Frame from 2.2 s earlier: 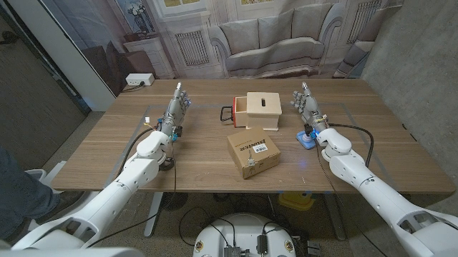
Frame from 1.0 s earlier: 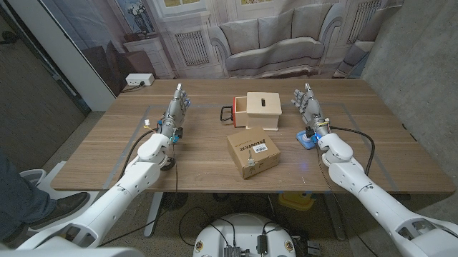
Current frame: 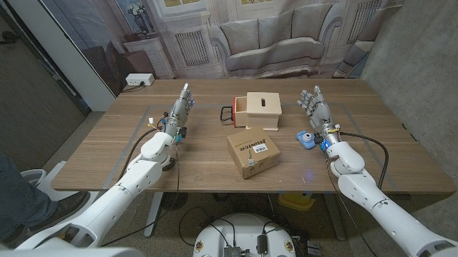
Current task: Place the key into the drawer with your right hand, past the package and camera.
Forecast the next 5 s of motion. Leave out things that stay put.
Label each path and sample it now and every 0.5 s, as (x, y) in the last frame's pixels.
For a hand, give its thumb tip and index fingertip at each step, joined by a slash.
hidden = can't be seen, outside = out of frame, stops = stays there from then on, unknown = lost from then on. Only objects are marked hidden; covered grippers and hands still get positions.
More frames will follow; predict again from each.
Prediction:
left robot hand: (187, 84)/(190, 91) (189, 83)/(192, 91) (190, 84)/(192, 92) (190, 84)/(193, 92) (191, 85)/(193, 92) (194, 84)/(196, 92) (197, 84)/(199, 92) (200, 84)/(201, 91) stops
right robot hand: (316, 86)/(303, 91) (319, 88)/(305, 91) (320, 90)/(305, 92) (320, 93)/(306, 93) (321, 96)/(306, 94) (320, 99)/(306, 96) (320, 102)/(306, 98) (321, 107)/(308, 101) (322, 113)/(309, 105) (322, 118)/(309, 108) (318, 123)/(306, 111)

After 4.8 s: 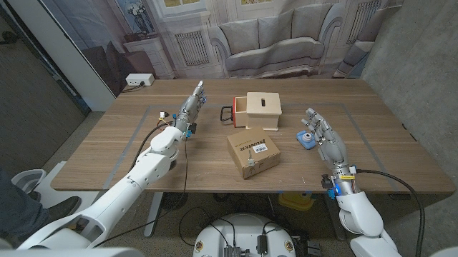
right robot hand: (321, 120)/(309, 109) (312, 127)/(302, 114) (306, 134)/(299, 119) (299, 140)/(296, 124) (293, 147)/(293, 127) (286, 154)/(289, 131) (279, 158)/(285, 135) (273, 162)/(280, 139) (270, 167)/(275, 144) (268, 168)/(271, 147) (267, 171)/(267, 149)

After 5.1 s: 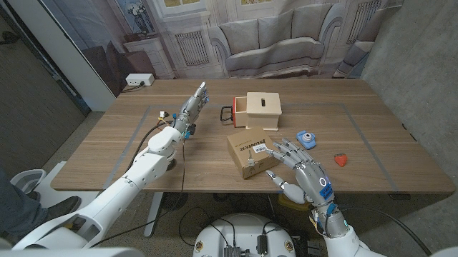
right robot hand: (267, 171)/(266, 150) (266, 171)/(263, 151) (265, 172)/(260, 153) (266, 172)/(259, 155) (266, 173)/(258, 157) (262, 174)/(252, 158) (258, 173)/(249, 158) stops

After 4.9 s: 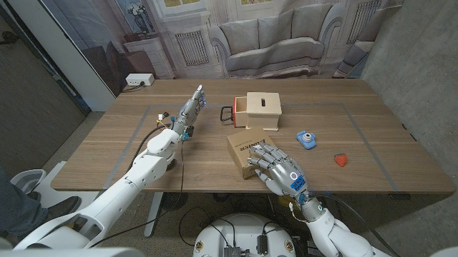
small silver key: (251, 159) (250, 160) (250, 161) (249, 163) (248, 164) (248, 161) (248, 155) (246, 150) (245, 143) (244, 137) (242, 130)
left robot hand: (200, 86)/(204, 91) (200, 86)/(203, 91) (200, 85)/(203, 91) (200, 85)/(204, 91) (200, 86)/(203, 91) (198, 85)/(201, 91) (195, 83)/(199, 89) (192, 82)/(196, 88) (191, 82)/(194, 88) stops
right robot hand: (256, 171)/(248, 160) (254, 170)/(248, 161) (253, 169)/(247, 162) (251, 171)/(245, 166) (249, 170)/(244, 166) (249, 165)/(245, 162) (249, 159)/(245, 157) (248, 153)/(242, 150) (246, 147)/(242, 143) (244, 141)/(241, 137) (242, 133)/(239, 130)

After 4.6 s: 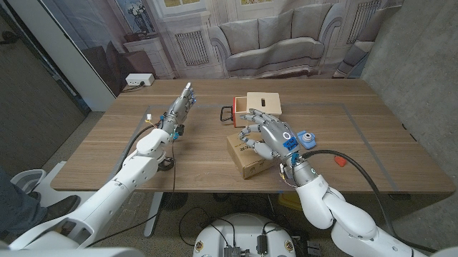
small silver key: (243, 136) (241, 129) (239, 121) (238, 115) (237, 109) (237, 104) (236, 101) stops
left robot hand: (189, 83)/(192, 89) (187, 83)/(191, 89) (186, 84)/(189, 89) (185, 84)/(187, 89) (184, 84)/(187, 89) (183, 84)/(187, 89) (184, 85)/(187, 90) (184, 86)/(188, 90) (184, 86)/(188, 90) (182, 86)/(187, 91) (180, 88)/(185, 92)
right robot hand: (244, 139)/(240, 136) (242, 132)/(238, 129) (240, 124)/(236, 121) (238, 117)/(235, 114) (238, 112)/(235, 109) (238, 106)/(235, 103) (237, 102)/(234, 99) (237, 99)/(233, 96) stops

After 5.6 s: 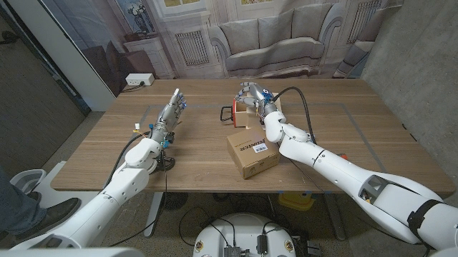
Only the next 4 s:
right robot hand: (239, 100)/(235, 98) (240, 101)/(237, 99) (241, 101)/(239, 100) (241, 101)/(239, 98) (240, 101)/(239, 95) (239, 100)/(238, 91) (236, 97)/(236, 88) (234, 94)/(234, 85) (232, 91)/(233, 81)

